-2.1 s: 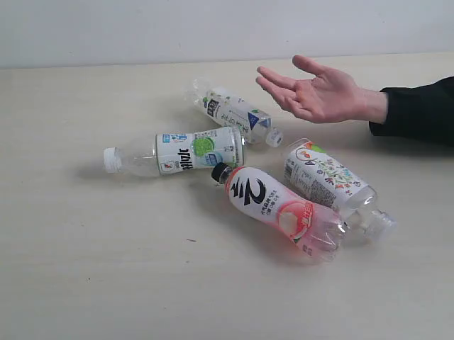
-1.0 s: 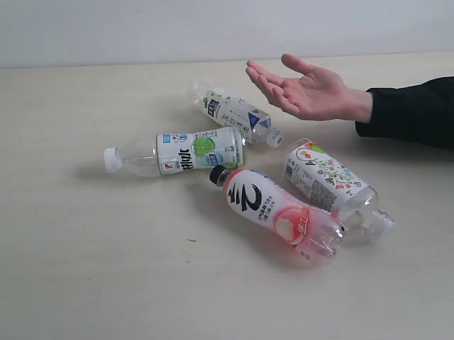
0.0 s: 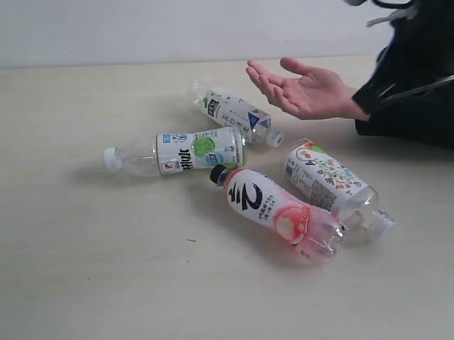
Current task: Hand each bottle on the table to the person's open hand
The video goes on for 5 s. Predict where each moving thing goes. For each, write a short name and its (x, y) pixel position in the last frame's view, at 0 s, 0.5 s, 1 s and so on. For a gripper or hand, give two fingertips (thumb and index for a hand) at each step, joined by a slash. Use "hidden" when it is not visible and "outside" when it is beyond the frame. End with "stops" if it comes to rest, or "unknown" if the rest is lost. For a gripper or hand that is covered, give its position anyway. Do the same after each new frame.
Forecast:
pink peach-label bottle with black cap: (280, 212) (280, 212) (277, 215) (274, 218) (277, 227) (284, 146) (357, 40) (320, 81) (317, 84) (313, 75) hidden
person's hand: (282, 61)/(248, 62) (282, 59)/(249, 59) (282, 58)/(249, 59) (282, 56)/(249, 59) (282, 57)/(248, 61) (282, 57)/(249, 64) (289, 49)/(254, 56) (318, 64)/(255, 60) (309, 67)/(255, 62) (326, 61)/(259, 52) outside
robot's right gripper: (369, 103)/(371, 102) (268, 203)/(293, 168) (261, 228)/(287, 189) (259, 246)/(284, 209) (267, 255)/(285, 231) (261, 181)/(288, 157) (328, 55)/(362, 46) (294, 94)/(323, 90) (284, 98)/(329, 93) (297, 10)/(342, 2) (398, 29)/(398, 29)

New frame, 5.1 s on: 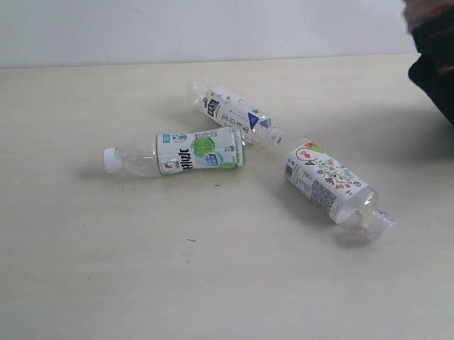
clear bottle with floral label: (336, 188) (336, 188) (336, 188) (336, 188) (336, 188) (336, 188) (336, 188) (336, 188) (336, 188) (342, 190) (351, 195)
person's hand: outside outside outside outside outside (314, 14)/(268, 19) (286, 44)/(250, 57) (284, 47)/(248, 63) (282, 49)/(248, 64) stops
robot's right gripper: (416, 42)/(417, 42) outside outside outside outside outside outside (362, 182)/(377, 178) (327, 164)/(368, 144) (320, 183)/(357, 162) (323, 197)/(353, 180)

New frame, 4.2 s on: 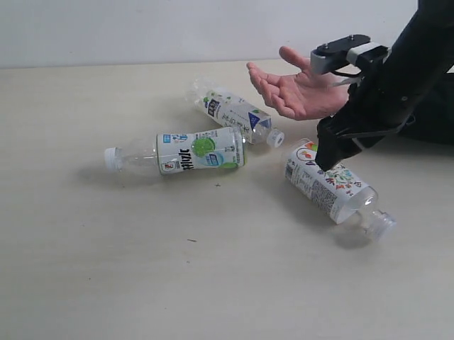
clear bottle with floral label: (336, 188) (345, 192) (354, 196) (354, 186) (340, 153) (326, 120) (317, 103) (315, 105) hidden hidden hidden
person's hand: (281, 49)/(248, 64) (280, 50)/(249, 65) (279, 52)/(249, 65) (281, 55)/(250, 68) (286, 61)/(252, 72) (291, 67)/(254, 77) (296, 74)/(257, 81) (299, 80)/(256, 90) outside outside outside
robot's right gripper: (321, 166)/(361, 145) (319, 195)/(356, 174) (324, 198)/(354, 185) (348, 192)/(381, 178) (334, 63)/(373, 53) (299, 99)/(333, 93) (293, 104)/(332, 97) (291, 99)/(331, 93) outside outside outside

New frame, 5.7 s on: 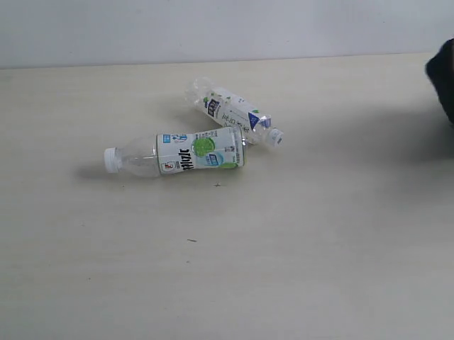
clear bottle with lime label: (179, 152) (179, 152) (179, 152) (179, 152) (179, 152) (179, 152) (179, 152) (179, 154) (195, 98) (215, 27) (251, 48)
person's hand: outside (296, 35)/(250, 50) (293, 39)/(248, 57) (289, 44)/(247, 62) (289, 43)/(247, 61) (289, 45)/(248, 62) (288, 48)/(248, 63) (290, 49)/(250, 64) (292, 50)/(252, 65) (294, 51)/(253, 67) (300, 54)/(256, 65)
robot's right gripper: outside outside outside (375, 64)/(376, 63) outside (231, 72)/(241, 41) (209, 145)/(204, 101) (189, 177)/(185, 136) (183, 182)/(190, 151) (209, 52)/(232, 15) outside

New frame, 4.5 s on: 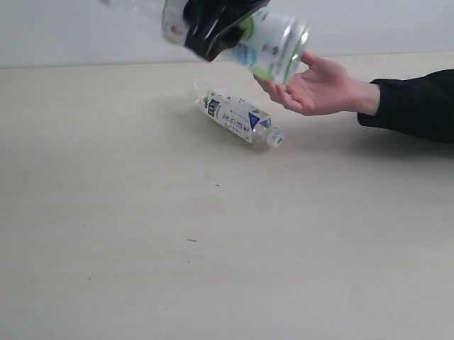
clear bottle with lime label: (215, 27) (251, 48) (287, 68) (323, 89) (327, 80) (358, 48) (392, 21) hidden hidden hidden hidden
person's hand: (294, 51)/(253, 67) (300, 54)/(256, 65) (306, 58)/(259, 64) (312, 61)/(262, 63) (318, 48)/(270, 54) (342, 3)/(293, 28) (355, 0)/(311, 4) outside outside outside (297, 17)/(263, 20)
robot's right gripper: (209, 52)/(232, 15) outside (300, 83)/(334, 78) (292, 95)/(328, 91) (289, 85)/(332, 80) (318, 9)/outside outside outside outside outside outside

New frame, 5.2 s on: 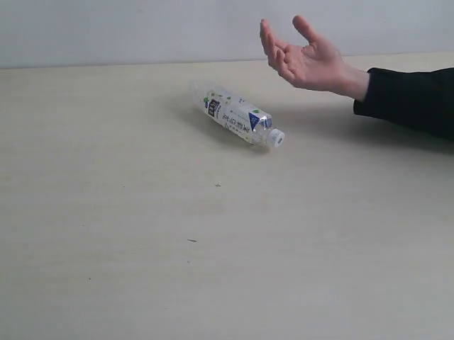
clear bottle with white and blue label: (233, 113) (233, 113) (233, 113) (233, 113) (233, 113) (233, 113) (233, 113) (233, 114) (221, 112) (204, 81) (265, 31)
person's hand: (297, 17)/(263, 20) (295, 20)/(262, 23) (293, 23)/(260, 26) (291, 25)/(261, 24) (290, 25)/(262, 24) (290, 25)/(263, 23) (290, 25)/(264, 23) (291, 25)/(265, 22) (289, 29)/(264, 27) (284, 40)/(258, 43) (281, 42)/(255, 48)
robot's right gripper: outside outside outside outside (302, 95)/(303, 95) (275, 106)/(291, 96) (226, 123)/(251, 100) (230, 127)/(256, 100) (232, 143)/(254, 120) (210, 108)/(235, 82) (238, 45)/(272, 21)

